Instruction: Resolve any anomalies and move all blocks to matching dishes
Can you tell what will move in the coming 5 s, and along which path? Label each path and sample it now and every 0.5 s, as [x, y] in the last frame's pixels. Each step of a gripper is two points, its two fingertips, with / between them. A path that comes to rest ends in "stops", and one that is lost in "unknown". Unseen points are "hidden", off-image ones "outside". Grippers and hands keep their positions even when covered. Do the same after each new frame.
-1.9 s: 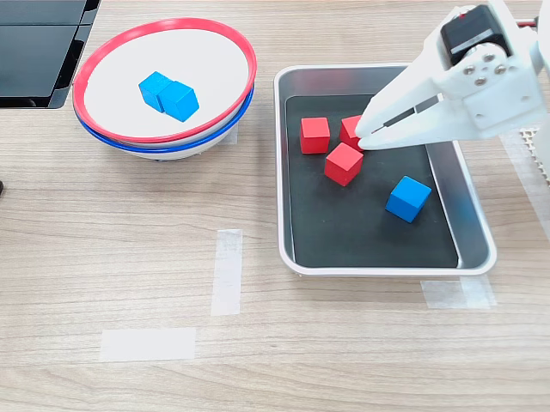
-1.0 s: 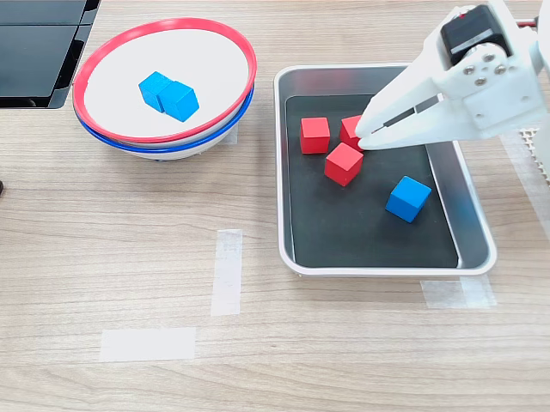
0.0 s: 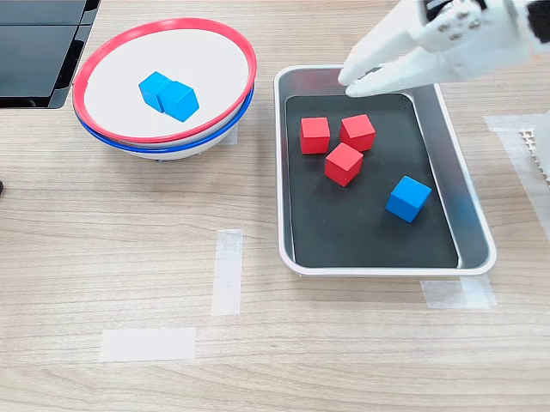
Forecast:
red-rimmed white bowl: [165, 84] [165, 84] [160, 82] [154, 79] [145, 78] [153, 77] [150, 74] [135, 68] [140, 52] [112, 47] [90, 117]
blue-rimmed white bowl: [163, 94] [163, 94] [161, 93] [157, 91] [152, 88] [159, 91] stops
blue cube: [157, 92] [157, 92] [154, 90] [149, 89] [137, 90] [143, 87] [138, 82] [121, 76] [127, 83] [85, 81] [42, 152]
blue cube: [179, 101] [179, 101] [176, 99] [171, 96] [163, 95] [169, 94] [165, 91] [151, 81] [157, 75] [121, 79] [88, 150]
gripper: [354, 75]/[353, 74] [279, 66]/[261, 57] [236, 62]/[225, 57] [237, 64]/[237, 64] [214, 19]/[214, 19] [240, 65]/[237, 65] [220, 87]/[212, 87] [204, 57]/[204, 57] [208, 11]/[208, 11] [195, 11]/[194, 11] [160, 60]/[160, 60]

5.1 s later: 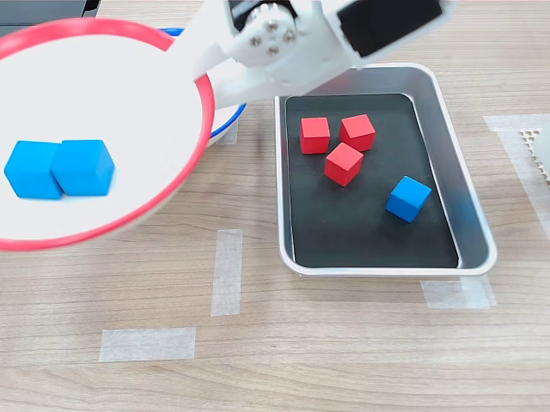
red-rimmed white bowl: [86, 135] [112, 255] [137, 264] [142, 262] [145, 260] stops
blue cube: [34, 170] [86, 282] [120, 290] [122, 288] stops
blue cube: [82, 167] [125, 270] [156, 278] [158, 278] stops
red cube: [344, 164] [344, 164] [344, 164] [344, 164] [344, 164] [344, 164] [344, 164] [344, 164] [347, 162] [333, 160] [162, 209]
gripper: [171, 96]/[171, 96] [191, 185]/[191, 185] [213, 197]/[213, 197] [218, 208]/[218, 208] [222, 198]/[202, 206] [248, 155]/[228, 163] [326, 131]/[309, 143] [342, 141]/[328, 155] [345, 142]/[333, 157] [330, 147]/[329, 148] [164, 196]/[162, 197]

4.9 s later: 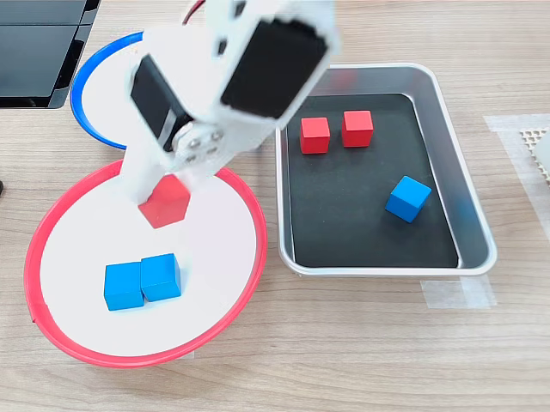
blue cube: [124, 286] [124, 286] [123, 286] [118, 285] [103, 284] [112, 285] [114, 284] stops
blue cube: [161, 277] [162, 278] [159, 281] [154, 281] [142, 280] [150, 264] [160, 162] [170, 60] [165, 80] [160, 99] [156, 111]
red cube: [164, 201] [154, 242] [151, 241] [151, 241] [148, 238] [137, 223] [141, 227] [145, 230] stops
gripper: [174, 187]/[172, 188] [175, 207]/[157, 219] [200, 236]/[186, 255] [187, 262]/[175, 288] [164, 269]/[155, 295] [159, 247]/[153, 264] [160, 230]/[159, 231] [175, 65]/[173, 65] [177, 69]/[154, 71] [315, 59]/[297, 67] [326, 117]/[306, 128]

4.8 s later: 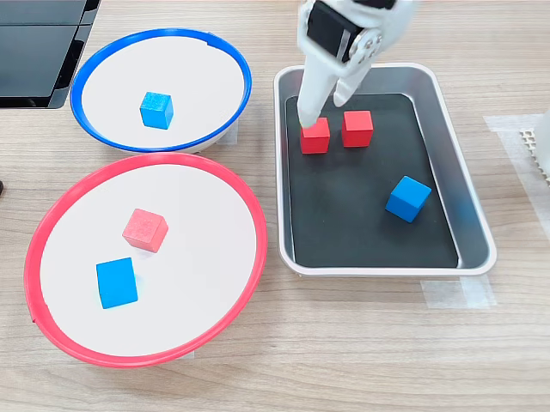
blue cube: [117, 282] [117, 282] [117, 282] [117, 282] [117, 282] [118, 282] [119, 282] [119, 282] [120, 266] [151, 146] [180, 93]
red cube: [315, 136] [312, 136] [310, 135] [296, 143] [229, 203] [184, 245] [174, 257] [180, 256] [184, 253] stops
gripper: [332, 102]/[314, 113] [325, 125]/[306, 138] [316, 128]/[308, 134] [312, 113]/[310, 115] [196, 183]/[193, 184] [188, 196]/[162, 213] [137, 252]/[106, 264] [140, 259]/[107, 274] [138, 262]/[130, 265] [137, 136]/[134, 136] [203, 55]/[198, 56]

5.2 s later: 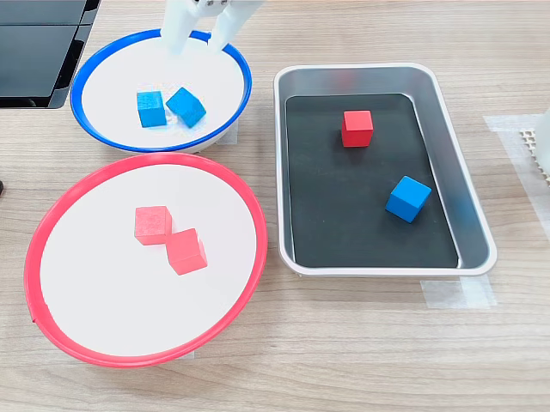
blue cube: [186, 107] [178, 122] stops
blue cube: [408, 199] [408, 199] [408, 199] [408, 199] [408, 199] [408, 199] [408, 199] [408, 199] [408, 198] [407, 194] [357, 160]
red cube: [357, 129] [357, 129] [358, 129] [360, 129] [360, 121] [184, 180] [110, 273] [151, 270] stops
gripper: [205, 53]/[185, 56] [330, 30]/[309, 37] [364, 82]/[337, 84] [377, 119]/[350, 121] [365, 124]/[363, 125] [204, 166]/[201, 166] [137, 240]/[115, 243] [280, 171]/[262, 175] [415, 153]/[388, 176] [409, 180]/[395, 201] [384, 172]/[383, 173]

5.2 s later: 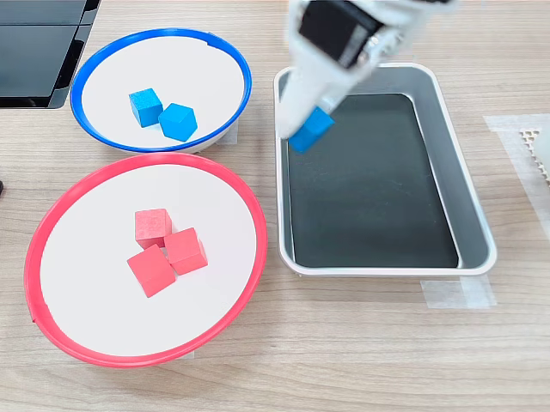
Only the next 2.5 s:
blue cube: [308, 128] [179, 70] [182, 92] [178, 98] stops
gripper: [313, 123]/[312, 124] [186, 68]/[185, 68] [177, 51]/[158, 55] outside [334, 101]/[334, 101] [369, 117]/[369, 117]

